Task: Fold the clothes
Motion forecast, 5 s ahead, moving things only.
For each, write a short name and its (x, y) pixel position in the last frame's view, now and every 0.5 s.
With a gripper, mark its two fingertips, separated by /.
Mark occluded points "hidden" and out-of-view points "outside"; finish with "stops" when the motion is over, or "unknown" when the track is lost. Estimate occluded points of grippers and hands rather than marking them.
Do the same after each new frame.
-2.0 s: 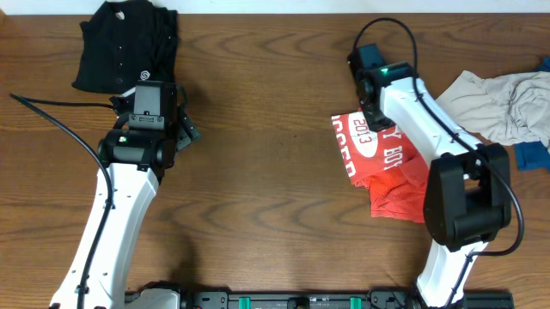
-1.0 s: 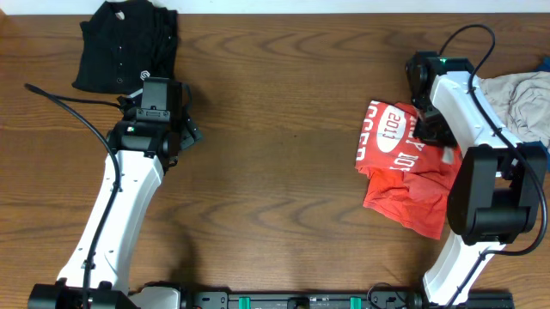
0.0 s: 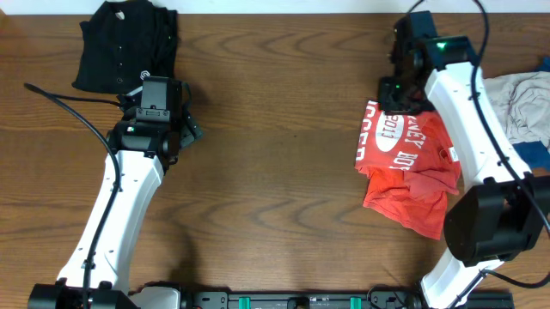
red printed t-shirt: (410, 163) (410, 163) (414, 161) (419, 161) (421, 160) (421, 160) (425, 160) (431, 160) stops
robot's right gripper: (384, 109)/(393, 109) (402, 129)/(412, 130) (443, 131)/(454, 134) (477, 137)/(491, 141) (434, 95)/(448, 97) (403, 116)/(415, 117) (437, 120)/(450, 121) (472, 129)/(487, 130) (476, 144)/(492, 147) (486, 167)/(499, 171) (454, 117)/(470, 124)

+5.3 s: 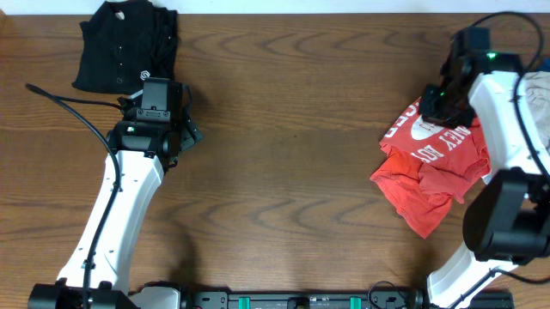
red printed t-shirt: (432, 160) (419, 160) (391, 161) (365, 167) (350, 192) (347, 168) (351, 160) stops
robot's left gripper: (145, 153)/(184, 131) (145, 153)/(184, 132) (145, 153)/(184, 132) (145, 153)/(184, 132) (147, 153)/(186, 132) (149, 155)/(188, 134) (158, 153)/(198, 134) (162, 148)/(202, 132) stops
robot's right gripper: (426, 123)/(432, 125) (425, 143)/(429, 145) (401, 142)/(403, 143) (341, 153)/(344, 153) (325, 185)/(329, 183) (329, 151)/(334, 148) (337, 142)/(346, 138) (374, 145)/(414, 149) (350, 188)/(385, 200) (346, 179)/(382, 191) (344, 168)/(379, 180)

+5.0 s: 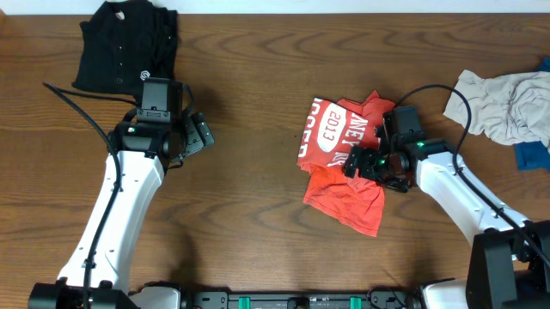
red printed t-shirt: (351, 160) (351, 160) (350, 158) (348, 154) (350, 147) (351, 141) (353, 135) (354, 132) (354, 132) stops
robot's left gripper: (163, 150)/(203, 133) (163, 150)/(203, 133) (181, 153)/(219, 137) (223, 158)/(260, 148) (253, 168)/(290, 164) (266, 173)/(300, 169) (320, 186)/(322, 186) (345, 164)/(346, 165) (342, 152)/(343, 152) (341, 139)/(342, 139) (341, 126)/(343, 126)
robot's right gripper: (344, 168)/(379, 180) (353, 168)/(368, 173) (358, 159)/(361, 160) (351, 138)/(353, 139) (350, 115)/(352, 115) (335, 109)/(337, 109) (334, 104)/(336, 104) (333, 102)/(334, 102) stops

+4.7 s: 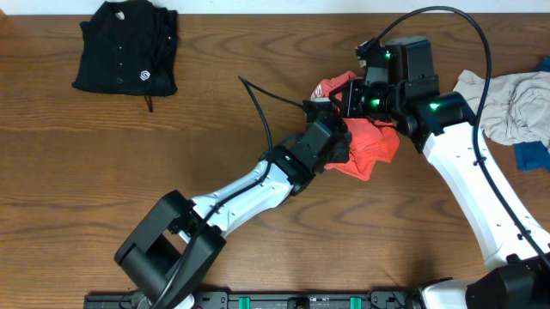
red printed t-shirt: (353, 128) (351, 128) (350, 127) (348, 127) (347, 136) (340, 145) (340, 145) (340, 145) (340, 145) (343, 141) (346, 137)
robot's left gripper: (340, 133)/(342, 133) (338, 117)/(342, 117) (341, 106)/(345, 106) (332, 125)/(363, 133) (323, 153)/(354, 169) (315, 141)/(349, 156) (282, 123)/(317, 133) (269, 127)/(303, 135) stops
robot's right gripper: (332, 95)/(332, 95) (329, 98)/(330, 98) (328, 98)/(329, 98) (337, 107)/(338, 107) (341, 114)/(342, 115) (343, 129)/(345, 130) (340, 127)/(351, 128) (345, 152)/(371, 149) (343, 172)/(369, 162) (335, 185)/(361, 165) (353, 155)/(375, 141)

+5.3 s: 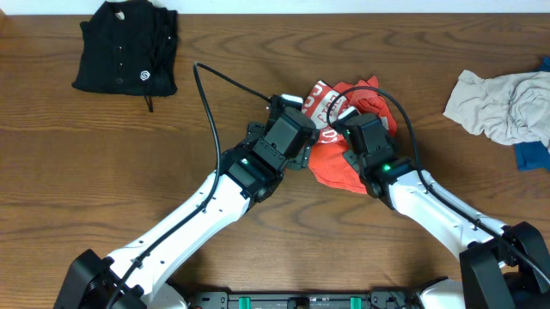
red printed t-shirt: (347, 135) (351, 118) (350, 114) (348, 118) stops
robot's left gripper: (267, 128)/(302, 137) (267, 129)/(302, 138) (266, 131)/(301, 140) (265, 132)/(300, 141) (265, 133)/(300, 142) (265, 133)/(300, 142) (262, 132)/(298, 141) (261, 124)/(297, 131) (277, 119)/(309, 125) (279, 125)/(303, 145) (294, 116)/(315, 140)
robot's right gripper: (365, 137)/(367, 135) (353, 95)/(353, 95) (351, 80)/(351, 80) (361, 109)/(361, 109) (368, 110)/(373, 109) (363, 149)/(390, 143) (360, 143)/(389, 141) (354, 110)/(365, 109) (355, 103)/(367, 103) (371, 96)/(384, 98) (364, 99)/(375, 99)

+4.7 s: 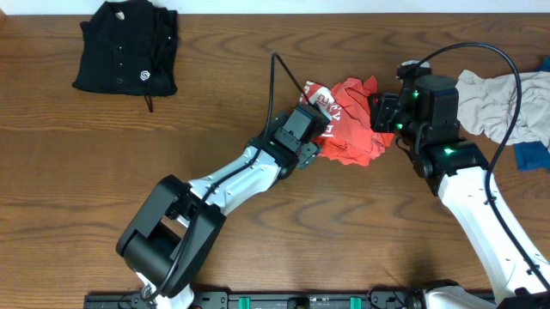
robot's left gripper: (286, 122)/(309, 144) (295, 120)/(315, 144) (298, 123)/(315, 145) (297, 119)/(314, 141) (304, 123)/(310, 131) (303, 128)/(306, 132) (299, 128)/(302, 133) (303, 118)/(316, 135) (297, 113)/(309, 128) (302, 118)/(314, 133) (307, 129)/(309, 131)
robot's right gripper: (369, 97)/(382, 98) (362, 99)/(372, 100) (362, 102)/(372, 102) (362, 103)/(372, 104) (362, 105)/(371, 106) stops

